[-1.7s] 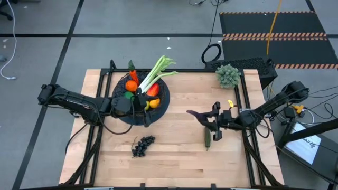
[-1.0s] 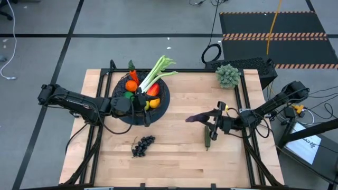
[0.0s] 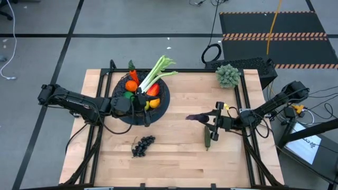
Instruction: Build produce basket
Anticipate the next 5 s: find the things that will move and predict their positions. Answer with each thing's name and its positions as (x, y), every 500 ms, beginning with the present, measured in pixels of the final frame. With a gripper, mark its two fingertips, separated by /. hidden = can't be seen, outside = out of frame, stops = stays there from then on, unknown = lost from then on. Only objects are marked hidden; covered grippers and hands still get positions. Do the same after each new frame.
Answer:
purple eggplant: (198, 118) (198, 117) (198, 117) (197, 117) (197, 117) (197, 117) (194, 116) (159, 103) (149, 100) (138, 97) (134, 96)
robot's left gripper: (159, 98)/(162, 109) (161, 100)/(163, 112) (164, 105)/(165, 117) (178, 112)/(178, 126) (193, 109)/(194, 121) (196, 112)/(197, 120) (194, 113)/(194, 117) (166, 100)/(166, 104) (143, 87)/(144, 90) (132, 87)/(133, 90) (130, 87)/(131, 92)

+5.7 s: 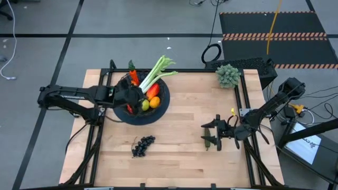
green cucumber: (208, 137) (208, 137) (208, 137) (208, 136) (207, 135) (204, 133) (202, 131) (199, 127) (198, 127) (198, 126) (198, 123)
robot's left gripper: (141, 89)/(145, 98) (147, 95)/(149, 103) (147, 95)/(149, 102) (148, 95)/(151, 102) (149, 95)/(151, 102) (149, 95)/(151, 102) (149, 95)/(151, 102) (150, 95)/(152, 103) (152, 97)/(154, 105) (153, 98)/(155, 105) (161, 102)/(162, 111)
robot's right gripper: (201, 136)/(201, 126) (203, 144)/(204, 136) (207, 145)/(208, 137) (207, 143)/(210, 138) (206, 140)/(209, 136) (206, 137)/(208, 134) (202, 135)/(203, 131) (198, 128)/(198, 123) (198, 127)/(197, 123) (197, 124)/(197, 119) (196, 123)/(196, 119)

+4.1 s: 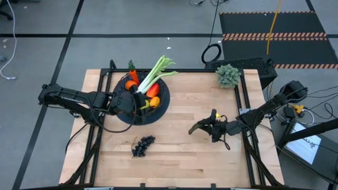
green cucumber: (198, 127) (198, 125) (198, 123) (197, 121) (197, 121) (197, 120) (189, 116) (172, 101) (162, 92) (160, 91) (158, 91)
robot's left gripper: (152, 98)/(155, 105) (153, 98)/(155, 105) (164, 103)/(166, 114) (183, 110)/(183, 124) (189, 114)/(188, 122) (191, 114)/(191, 119) (189, 115)/(188, 117) (166, 97)/(166, 100) (152, 86)/(153, 88) (151, 89)/(152, 91) (150, 87)/(153, 92)
robot's right gripper: (198, 126)/(197, 123) (196, 123)/(197, 119) (196, 123)/(196, 119) (196, 123)/(197, 119) (196, 122)/(197, 118) (196, 122)/(197, 118) (196, 123)/(197, 117) (198, 125)/(199, 116) stops

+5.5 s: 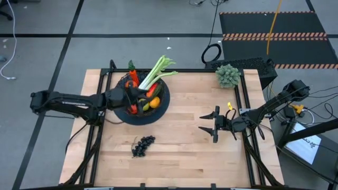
bunch of dark grapes: (143, 146) (143, 146) (143, 146) (143, 146) (143, 146) (143, 146) (143, 145) (148, 131) (146, 129) (145, 132) (146, 130)
robot's left gripper: (150, 90)/(153, 98) (146, 118)/(147, 125) (137, 145)/(138, 151) (129, 156)/(130, 162) (132, 152)/(134, 157) (133, 154)/(134, 154) (138, 145)/(138, 146) (143, 132)/(143, 132) (142, 123)/(142, 123) stops

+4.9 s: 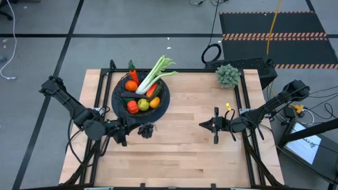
bunch of dark grapes: (146, 130) (147, 128) (148, 117) (149, 99) (144, 92) (140, 89) stops
robot's left gripper: (144, 122)/(144, 123) (144, 122)/(144, 123) (146, 116)/(146, 116) (146, 93)/(146, 93) (143, 88)/(143, 89) (138, 84)/(139, 84) (139, 83)/(144, 87) (132, 89)/(136, 94) (142, 115)/(142, 115) (141, 120)/(141, 120) (139, 120)/(139, 120)
robot's right gripper: (199, 124)/(199, 124) (199, 124)/(199, 124) (199, 124)/(199, 124) (199, 124)/(199, 124) (199, 124)/(199, 124) (199, 124)/(199, 124) (199, 124)/(199, 124) (200, 123)/(200, 123) (204, 121)/(204, 121) (205, 121)/(205, 121) (208, 123)/(208, 122)

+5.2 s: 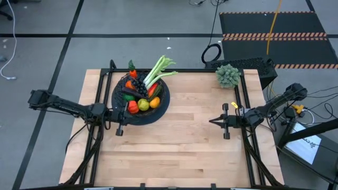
robot's left gripper: (139, 121)/(139, 121) (137, 120)/(137, 121) (136, 120)/(136, 120) (137, 120)/(137, 120) (136, 120)/(136, 120) (134, 120)/(134, 120) (135, 116)/(135, 116) (133, 114)/(133, 114) stops
robot's right gripper: (209, 122)/(209, 122) (211, 123)/(211, 123) (210, 116)/(210, 116) (212, 113)/(212, 113) (212, 116)/(212, 116) stops

